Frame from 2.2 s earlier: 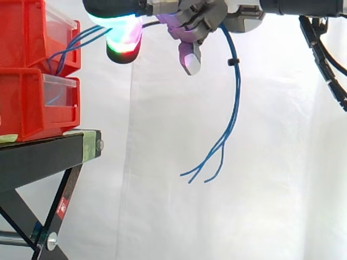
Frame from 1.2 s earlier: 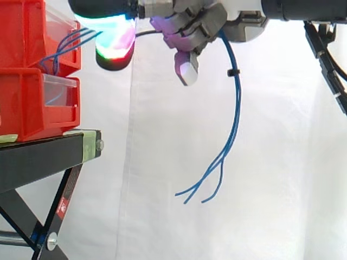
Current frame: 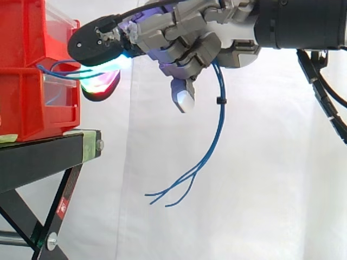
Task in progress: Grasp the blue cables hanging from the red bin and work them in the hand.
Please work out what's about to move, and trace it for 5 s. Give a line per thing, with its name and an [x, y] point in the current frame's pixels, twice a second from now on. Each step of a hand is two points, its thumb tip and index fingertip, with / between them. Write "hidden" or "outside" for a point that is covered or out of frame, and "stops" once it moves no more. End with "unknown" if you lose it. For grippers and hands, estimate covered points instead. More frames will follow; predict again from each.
blue cable bundle: [163, 113] [163, 114] [158, 111] [155, 109] [154, 108] [154, 106] stops
five-fingered robot hand: [92, 66]/[97, 83] [88, 59]/[94, 78] [82, 49]/[87, 68] [82, 48]/[85, 65] [83, 44]/[84, 62] [87, 37]/[86, 55] [93, 29]/[89, 48] [96, 29]/[90, 48] [95, 28]/[89, 48] [97, 31]/[89, 44] [98, 31]/[89, 43]

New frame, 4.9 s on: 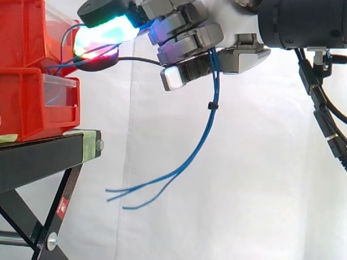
blue cable bundle: [153, 105] [156, 104] [156, 105] [155, 104] [153, 103] [152, 103] [151, 103] [151, 103] [152, 103] [151, 102] [156, 111]
five-fingered robot hand: [98, 31]/[89, 43] [96, 29]/[87, 43] [101, 35]/[88, 43] [102, 30]/[89, 40] [103, 25]/[91, 37] [104, 22]/[92, 34] [105, 21]/[91, 32] [108, 25]/[92, 30] [109, 26]/[92, 28] [110, 23]/[93, 25] [107, 31]/[89, 31]

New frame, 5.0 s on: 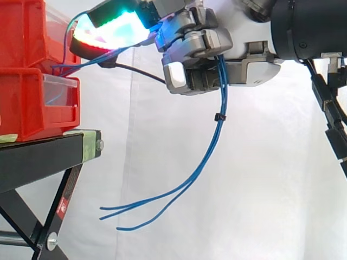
blue cable bundle: [156, 111] [158, 116] [158, 116] [157, 114] [163, 117] [169, 121] [172, 122] [176, 120] [176, 114] [172, 106] [170, 99]
five-fingered robot hand: [107, 31]/[89, 31] [103, 13]/[90, 31] [105, 2]/[92, 30] [110, 0]/[99, 20] [112, 4]/[106, 26] [115, 7]/[112, 35] [121, 5]/[115, 40] [126, 9]/[123, 44] [126, 7]/[123, 40] [123, 4]/[120, 33] [120, 2]/[117, 27]

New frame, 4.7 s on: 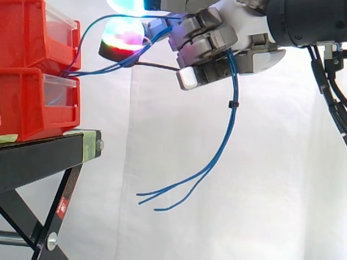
blue cable bundle: [171, 103] [169, 95] [168, 95] [166, 95] [176, 107] [188, 122] [190, 125] stops
five-fingered robot hand: [122, 4]/[119, 30] [119, 1]/[115, 24] [118, 1]/[115, 23] [117, 0]/[113, 21] [122, 19]/[121, 40] [128, 42]/[132, 64] [129, 47]/[134, 69] stops

